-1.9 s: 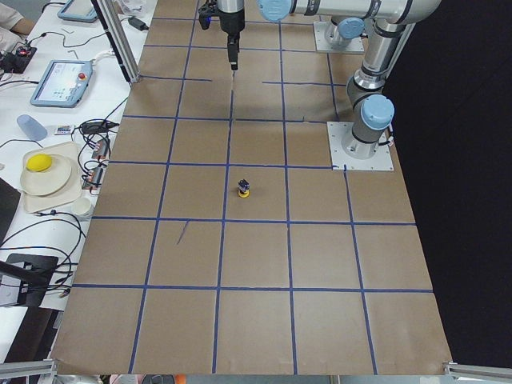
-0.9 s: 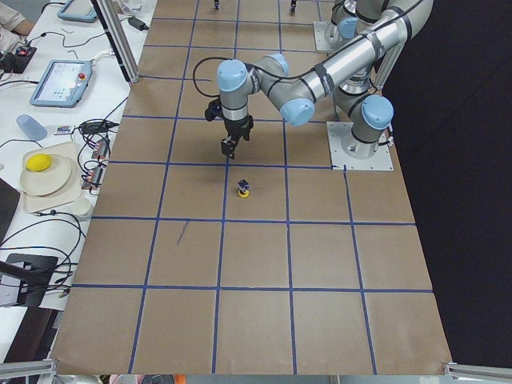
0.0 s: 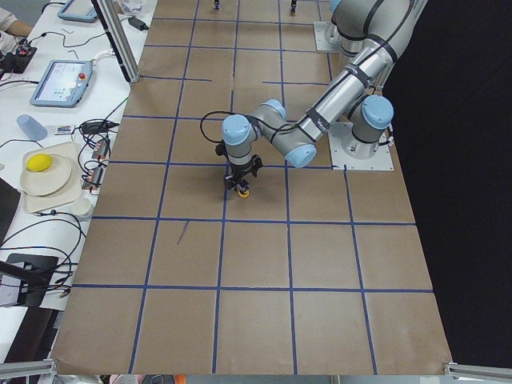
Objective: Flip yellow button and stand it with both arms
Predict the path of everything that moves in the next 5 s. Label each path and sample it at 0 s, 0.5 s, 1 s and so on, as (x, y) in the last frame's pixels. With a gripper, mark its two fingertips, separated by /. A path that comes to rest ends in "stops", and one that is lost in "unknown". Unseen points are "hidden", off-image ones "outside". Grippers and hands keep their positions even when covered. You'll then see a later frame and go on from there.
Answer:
yellow button with black body: (243, 189) (243, 188) (242, 188) (244, 153) (246, 103) (248, 75) hidden hidden hidden hidden hidden
black two-finger gripper: (242, 191)/(229, 189) (242, 190)/(233, 188) (242, 189)/(237, 187) (243, 156)/(238, 153) (243, 110)/(239, 107) (244, 68)/(241, 65) (247, 31)/(245, 29) (250, 19)/(248, 16) (252, 15)/(250, 13) stops

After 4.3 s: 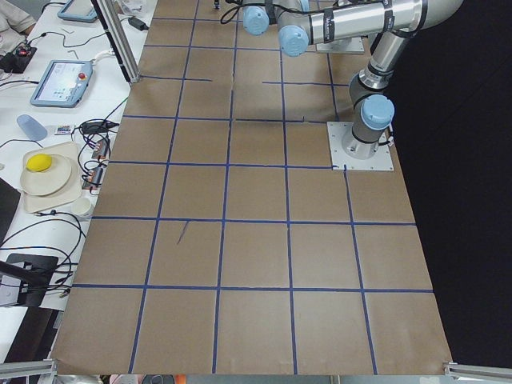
black two-finger gripper: (253, 14)/(251, 11) (253, 14)/(251, 11) (253, 14)/(251, 11) (253, 14)/(251, 11) (253, 14)/(251, 11) (253, 14)/(251, 10) (253, 14)/(251, 10) (252, 12)/(250, 8) (250, 22)/(248, 18) (247, 41)/(246, 36) (245, 59)/(244, 55)

